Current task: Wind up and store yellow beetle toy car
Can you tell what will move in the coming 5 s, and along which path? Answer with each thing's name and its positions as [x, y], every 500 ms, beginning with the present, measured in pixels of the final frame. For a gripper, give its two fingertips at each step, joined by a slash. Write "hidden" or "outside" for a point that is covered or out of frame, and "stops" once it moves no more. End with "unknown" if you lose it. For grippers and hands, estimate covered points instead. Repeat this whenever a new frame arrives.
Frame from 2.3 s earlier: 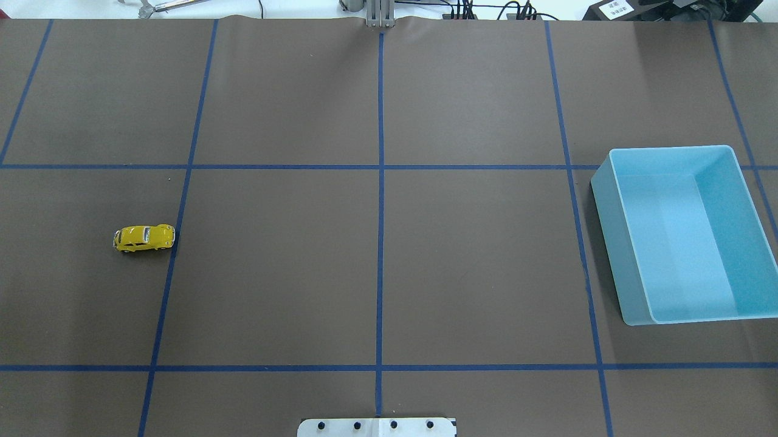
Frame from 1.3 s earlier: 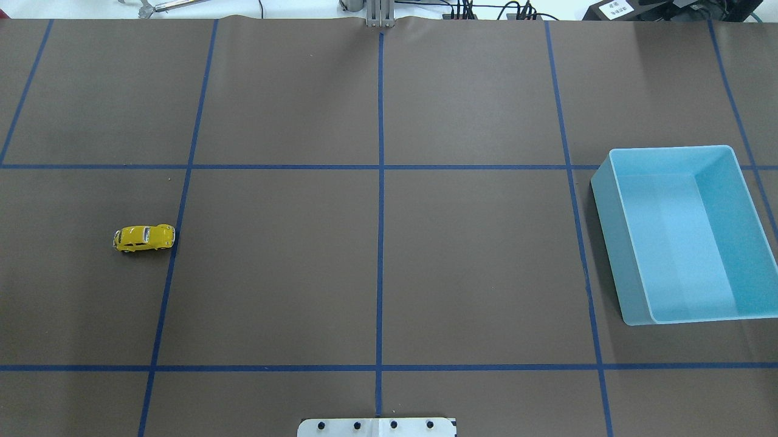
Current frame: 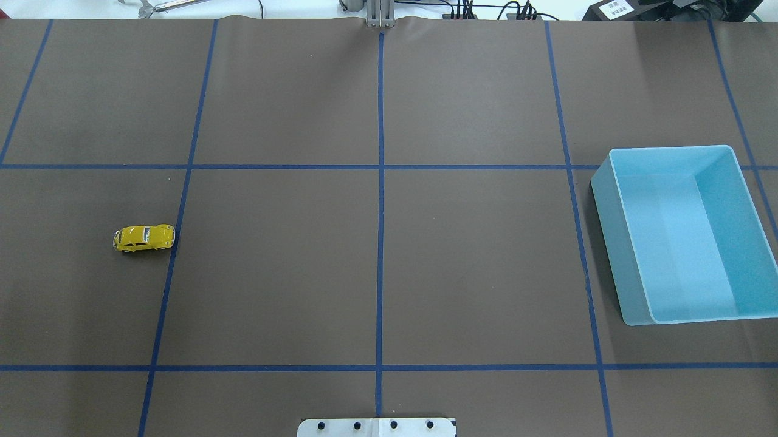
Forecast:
robot's left gripper: outside outside [15, 182]/[49, 207] [88, 196]/[102, 238] [113, 202]/[119, 247] [130, 191]/[123, 237] [131, 192]/[123, 238] [134, 196]/[127, 240] [140, 202]/[133, 245] [145, 209]/[138, 251] [147, 217]/[141, 255]

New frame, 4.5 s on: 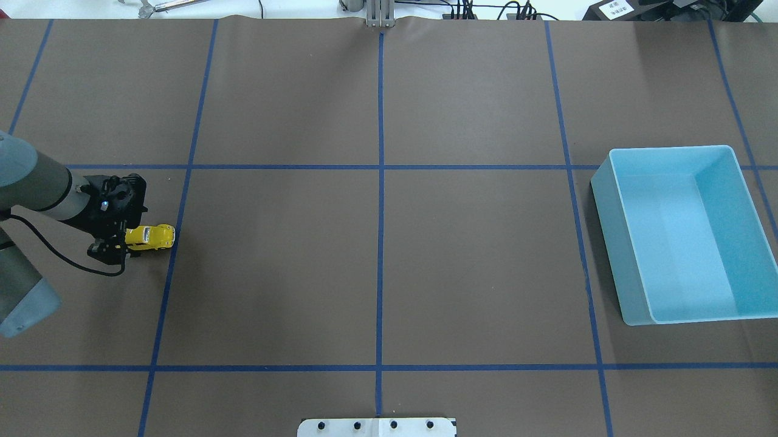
yellow beetle toy car: [145, 238] [145, 238] [149, 237] [183, 239] [223, 249] [235, 266] [222, 272] [209, 275] [197, 277] [185, 279] [175, 282]
robot's left gripper: [146, 210]/[138, 251] [147, 217]/[141, 255] [150, 226]/[147, 248] [174, 221]/[170, 243] [230, 237]/[223, 259] [241, 254]/[234, 276] [224, 262]/[216, 284] [213, 261]/[205, 283] [200, 262]/[193, 284] [189, 268]/[181, 289] [178, 271]/[170, 293]

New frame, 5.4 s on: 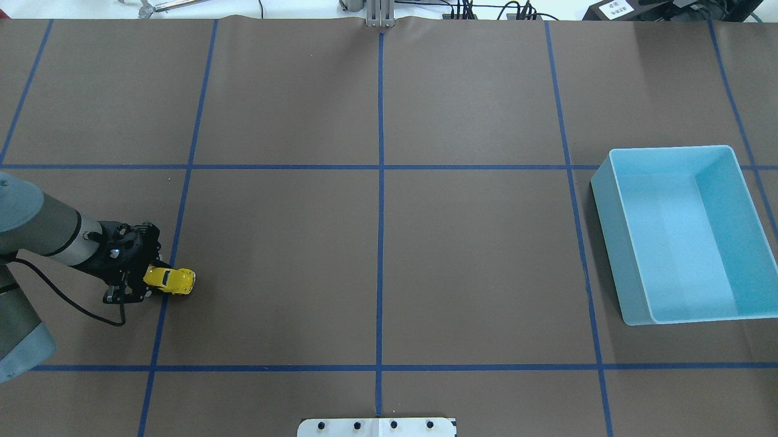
yellow beetle toy car: [168, 279] [158, 280] [148, 281] [141, 282] [131, 283] [122, 284] [112, 286] [101, 289] [97, 289] [88, 290] [78, 293]
robot's left gripper: [170, 268]/[163, 290] [160, 269]/[153, 291] [150, 269]/[143, 291] [143, 271]/[136, 293] [139, 273]/[131, 295] [131, 274]/[123, 296] [115, 273]/[106, 295] [106, 277]/[96, 299] [102, 277]/[92, 300] [94, 279]/[83, 301] [85, 281]/[74, 303]

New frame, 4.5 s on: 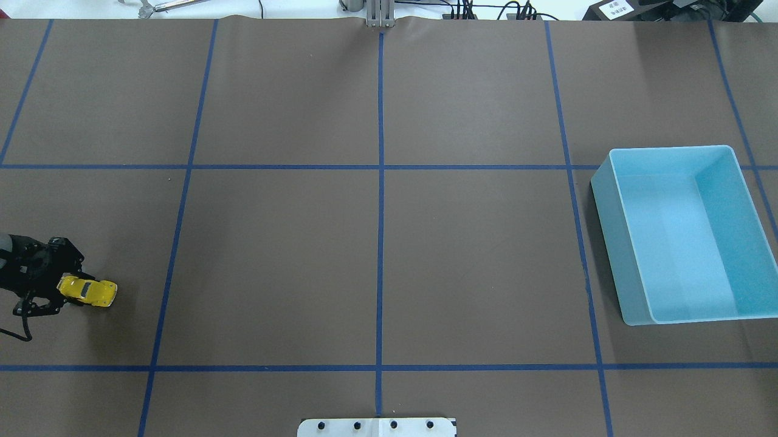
yellow beetle toy car: [88, 290] [78, 293] [67, 295] [56, 296] [49, 296] [44, 294] [38, 295] [60, 300] [119, 314] [295, 355] [433, 387]
robot's left gripper: [93, 279]/[83, 301] [84, 281]/[74, 303] [73, 284]/[62, 306] [62, 285]/[51, 307] [56, 284]/[44, 306] [50, 282]/[39, 304] [44, 283]/[33, 305] [41, 283]/[28, 306] [31, 261]/[5, 305] [19, 257]/outside [11, 256]/outside

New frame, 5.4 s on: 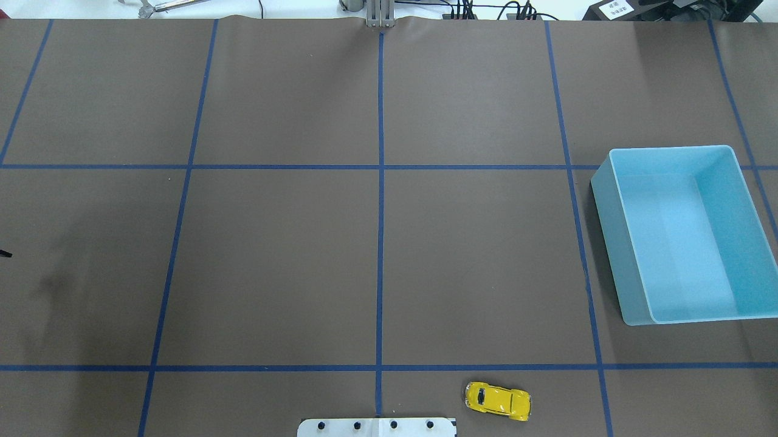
robot's left gripper: [8, 256]/outside outside outside outside outside outside outside outside outside stops
robot's right gripper: outside outside outside outside outside outside outside [775, 150]/outside [669, 185]/[692, 142] [630, 243]/[637, 191] [621, 298]/[610, 237]

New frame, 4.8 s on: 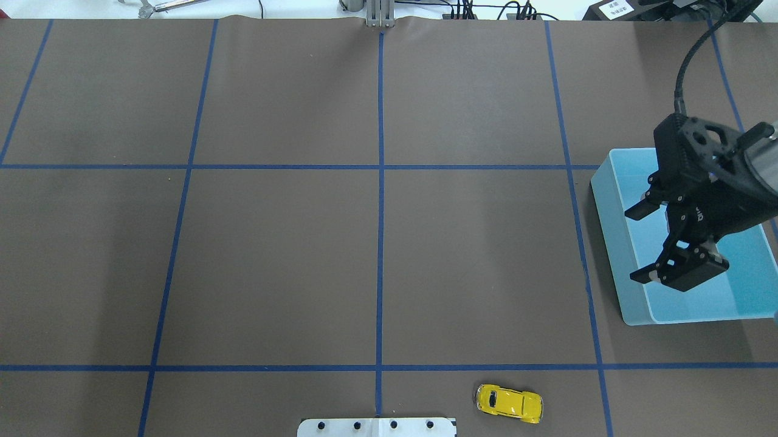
yellow beetle toy car: [509, 404] [509, 404] [509, 404] [509, 404] [509, 404] [509, 404] [509, 404] [506, 402] [523, 333] [604, 230] [649, 222]
robot's right gripper: [631, 273]/[625, 214] [591, 331]/[580, 270] [528, 360]/[528, 304] [502, 389]/[509, 332] [502, 416]/[509, 361] [502, 427]/[509, 373] [503, 425]/[509, 377] [498, 417]/[502, 383] [507, 357]/[513, 330] [582, 251]/[593, 229] [660, 209]/[674, 189]

